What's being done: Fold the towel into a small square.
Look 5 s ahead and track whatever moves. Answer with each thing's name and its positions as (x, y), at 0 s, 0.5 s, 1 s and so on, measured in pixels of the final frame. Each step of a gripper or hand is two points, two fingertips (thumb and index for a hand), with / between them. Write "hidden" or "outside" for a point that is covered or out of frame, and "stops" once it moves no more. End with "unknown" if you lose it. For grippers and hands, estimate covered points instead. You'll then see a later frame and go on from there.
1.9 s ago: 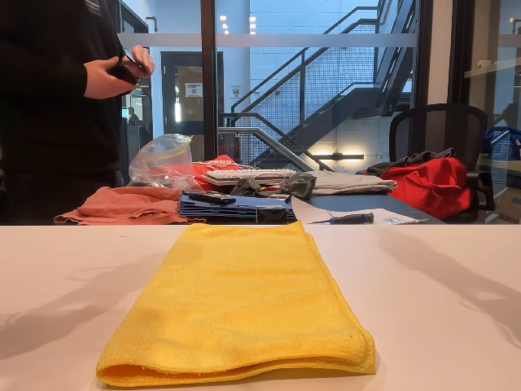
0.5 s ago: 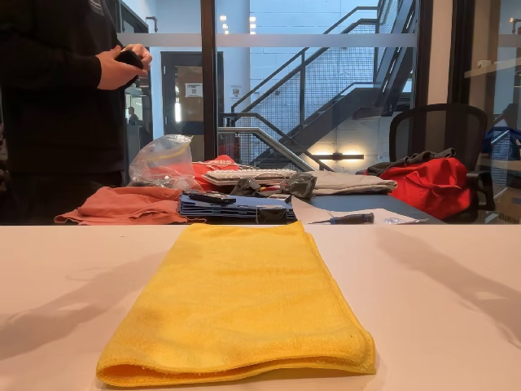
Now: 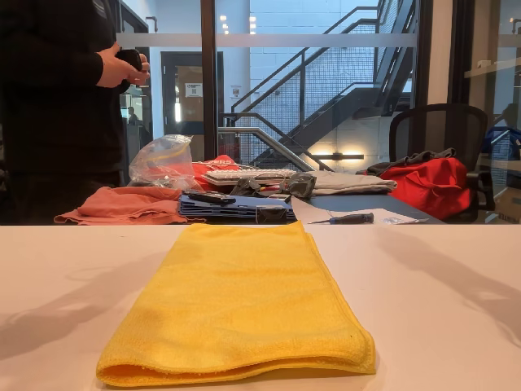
small black case: (128, 63) (165, 125) (144, 114) (123, 104) (168, 143) (213, 182) (236, 197) (240, 200) stops
hand on the left: (117, 44)/(147, 76) (133, 76)/(133, 100) (68, 80)/(72, 105) (4, 85)/(11, 110) outside outside outside outside outside outside outside
hand on the right: (137, 55)/(144, 67) (164, 114)/(172, 119) (143, 107)/(152, 112) (123, 99)/(133, 106) (166, 136)/(176, 140) (210, 173)/(219, 174) (125, 174)/(137, 172) outside outside outside outside

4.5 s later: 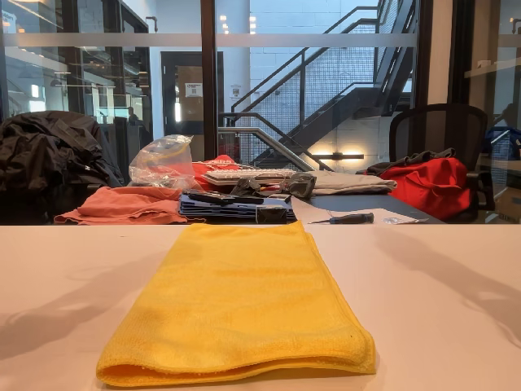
left gripper: outside outside outside outside outside outside outside outside (78, 22)/(85, 18) (130, 91)/(137, 86) (102, 113)/(109, 108)
right gripper: outside outside outside outside outside outside outside outside outside (387, 78)/(393, 85) (385, 226)/(398, 229)

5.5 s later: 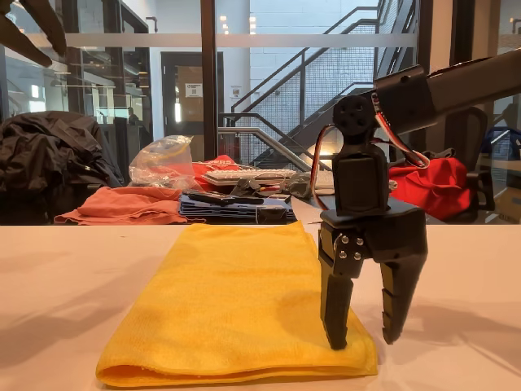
yellow towel: (240, 303) (240, 308) (243, 327) (246, 321) (249, 315) (255, 284) (275, 270) (275, 272) (272, 275) stops
left gripper: (50, 65)/(64, 56) outside outside outside outside outside outside outside outside (129, 166)/(160, 151) (236, 212)/(272, 201)
right gripper: (338, 349)/(390, 343) (313, 367)/(367, 365) (339, 389)/(380, 389) (326, 332)/(354, 334) (313, 273)/(328, 277) (319, 220)/(329, 226) (333, 196)/(342, 204) (323, 174)/(352, 195) (341, 145)/(379, 171) (384, 124)/(420, 148) (438, 102)/(472, 128)

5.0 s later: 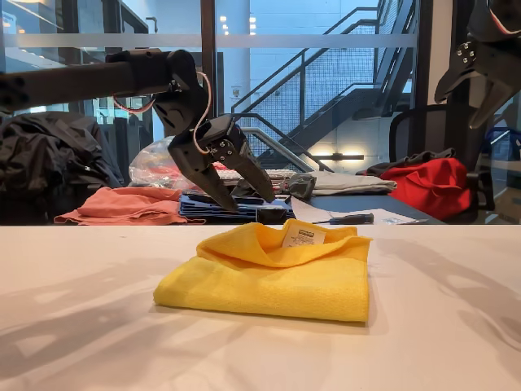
left gripper: (236, 212)/(272, 201) (249, 212)/(266, 207) (251, 213)/(259, 211) (238, 215)/(253, 211) (225, 216)/(246, 210) (207, 164)/(234, 154) (240, 205)/(247, 203) (235, 239)/(242, 237) (239, 237)/(245, 235) (247, 206)/(254, 202) outside
right gripper: (438, 102)/(472, 128) (445, 101)/(481, 126) (447, 101)/(485, 126) (440, 103)/(480, 128) (433, 105)/(475, 129) (421, 127)/(467, 147) (429, 125)/(478, 147) (433, 96)/(480, 122) (435, 84)/(481, 111) (442, 78)/(487, 104) (433, 43)/(471, 66)

